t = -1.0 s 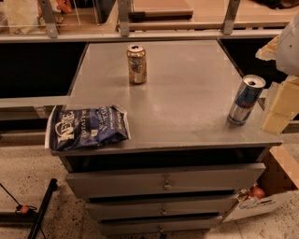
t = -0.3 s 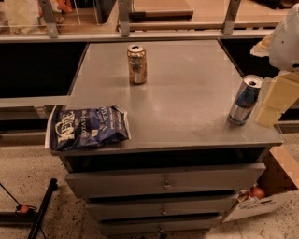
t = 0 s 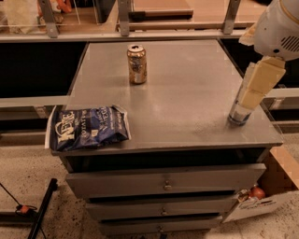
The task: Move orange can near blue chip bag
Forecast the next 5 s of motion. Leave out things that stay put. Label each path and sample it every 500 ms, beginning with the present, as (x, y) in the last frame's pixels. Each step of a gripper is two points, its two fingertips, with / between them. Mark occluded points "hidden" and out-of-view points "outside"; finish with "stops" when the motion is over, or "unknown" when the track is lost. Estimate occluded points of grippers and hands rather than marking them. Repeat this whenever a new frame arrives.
robot gripper: (242, 111)/(240, 41) (214, 89)/(218, 29) (192, 78)/(204, 25) (187, 72)/(204, 17) (185, 71)/(203, 15) (169, 62)/(187, 12) (153, 52)/(171, 8) (146, 56)/(162, 12) (140, 61)/(156, 18) (135, 64)/(148, 27) (133, 63)/(141, 36)

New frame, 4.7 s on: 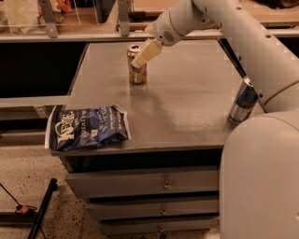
orange can: (137, 64) (137, 63) (138, 61) (139, 59) (138, 60) (136, 68) (133, 74) (130, 79) (128, 81) (127, 83) (126, 85)
robot gripper: (133, 65)/(145, 30) (132, 61)/(139, 39) (133, 58)/(138, 41) (135, 56)/(139, 39) (133, 57)/(138, 39) (132, 66)/(135, 47) (130, 72)/(131, 52) (127, 78)/(128, 56) (126, 80)/(126, 59) (125, 82)/(125, 60) (124, 83)/(122, 61)

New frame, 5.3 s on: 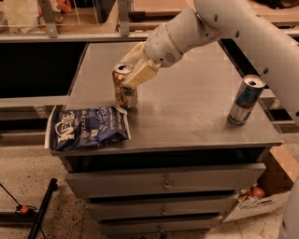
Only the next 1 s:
robot gripper: (123, 84)/(121, 62) (126, 88)/(122, 58) (135, 100)/(126, 46)

